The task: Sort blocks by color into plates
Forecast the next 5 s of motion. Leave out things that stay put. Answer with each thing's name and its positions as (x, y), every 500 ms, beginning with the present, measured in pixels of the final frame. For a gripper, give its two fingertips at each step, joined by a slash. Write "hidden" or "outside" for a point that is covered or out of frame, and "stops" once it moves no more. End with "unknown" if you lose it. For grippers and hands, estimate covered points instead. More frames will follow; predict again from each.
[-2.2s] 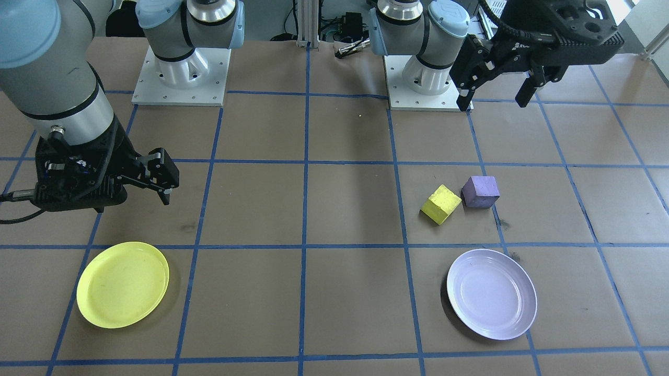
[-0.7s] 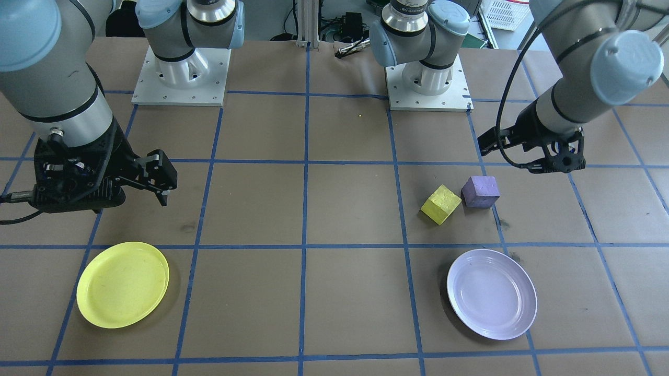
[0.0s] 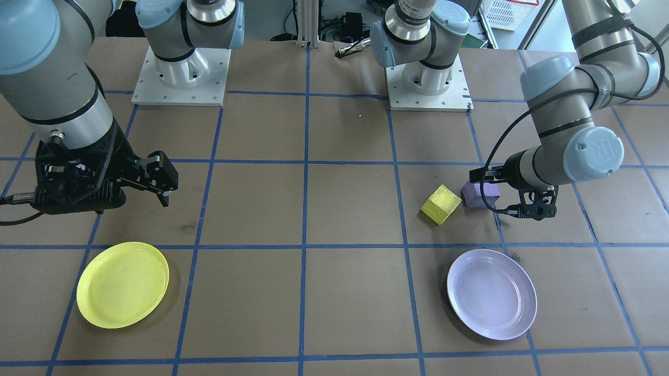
purple block: (481, 191) (481, 191) (481, 191) (481, 191) (482, 191) (488, 194) (511, 236) (520, 262) (518, 277) (513, 284) (509, 287)
robot's left gripper: (512, 179)/(475, 180) (511, 185)/(476, 187) (504, 187)/(470, 189) (487, 188)/(468, 188) (479, 191)/(479, 191) (489, 189)/(489, 189) (519, 223)/(519, 223) (524, 273)/(515, 272) (535, 277)/(502, 277) (529, 275)/(496, 278) (528, 257)/(495, 266)
robot's right gripper: (165, 201)/(105, 207) (165, 200)/(105, 207) (163, 208)/(102, 214) (160, 213)/(97, 220) (158, 211)/(96, 217) (163, 210)/(102, 216) (166, 209)/(106, 216) stops

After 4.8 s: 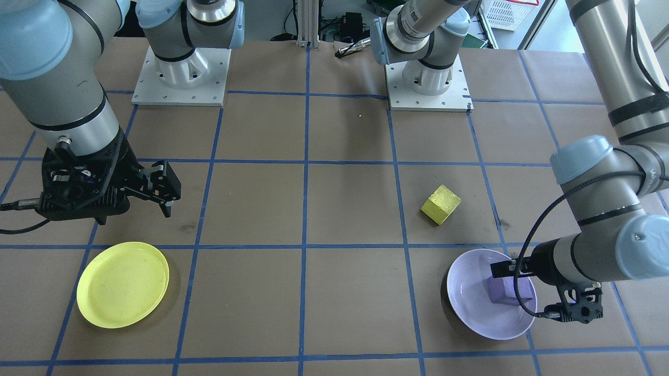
yellow block: (441, 204) (441, 204) (441, 204) (441, 204) (441, 204) (441, 204) (441, 204) (431, 201) (414, 197) (396, 193) (365, 192)
robot's left gripper: (530, 269)/(495, 273) (497, 224)/(469, 240) (464, 189)/(440, 208) (461, 182)/(438, 201) (461, 184)/(438, 203) (463, 183)/(440, 202) (460, 195)/(440, 211) (453, 199)/(442, 206) (445, 200)/(445, 200) (421, 195)/(421, 195) (347, 178)/(346, 178)

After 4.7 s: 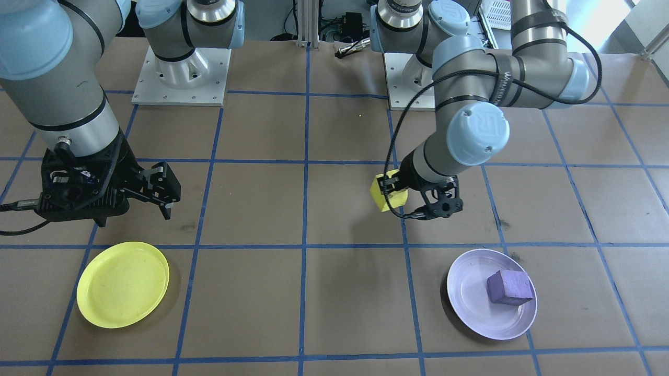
yellow block: (389, 191) (350, 193) (311, 194) (273, 195) stops
robot's left gripper: (393, 189)/(392, 190) (323, 173)/(321, 173) (297, 182)/(290, 182) (295, 190)/(260, 189) (293, 192)/(256, 190) (318, 193)/(278, 192) (417, 180)/(369, 181) (473, 145)/(418, 146) (489, 104)/(430, 105) (491, 89)/(432, 90) (488, 90)/(430, 91)
robot's right gripper: (167, 215)/(107, 221) (164, 211)/(104, 217) (156, 208)/(98, 213) (153, 208)/(97, 212) (153, 208)/(96, 212) (153, 208)/(97, 212) (164, 205)/(110, 210) (203, 198)/(154, 200) (245, 186)/(202, 185) (273, 188)/(233, 187) (285, 196)/(246, 196)

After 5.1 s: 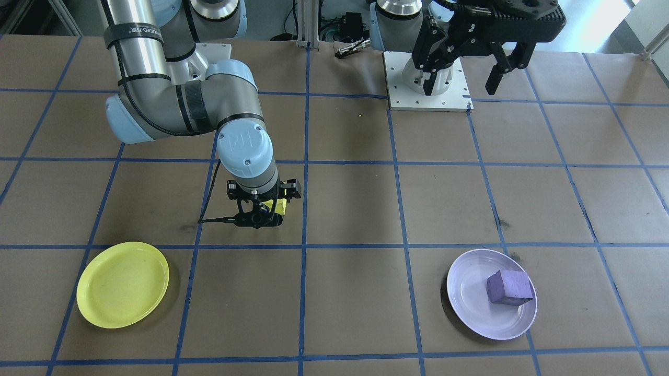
yellow block: (273, 197) (273, 197) (268, 201) (258, 209) (204, 235) (153, 262) (135, 277) (126, 287) (132, 287) (139, 287) (140, 287)
robot's right gripper: (288, 198)/(250, 198) (292, 198)/(256, 200) (275, 202)/(275, 202) (271, 204)/(271, 204) (204, 236)/(204, 236) (124, 270)/(124, 270) (145, 275)/(98, 281) (143, 282)/(96, 293) (136, 275)/(87, 283) (132, 225)/(79, 223) (132, 180)/(78, 176)

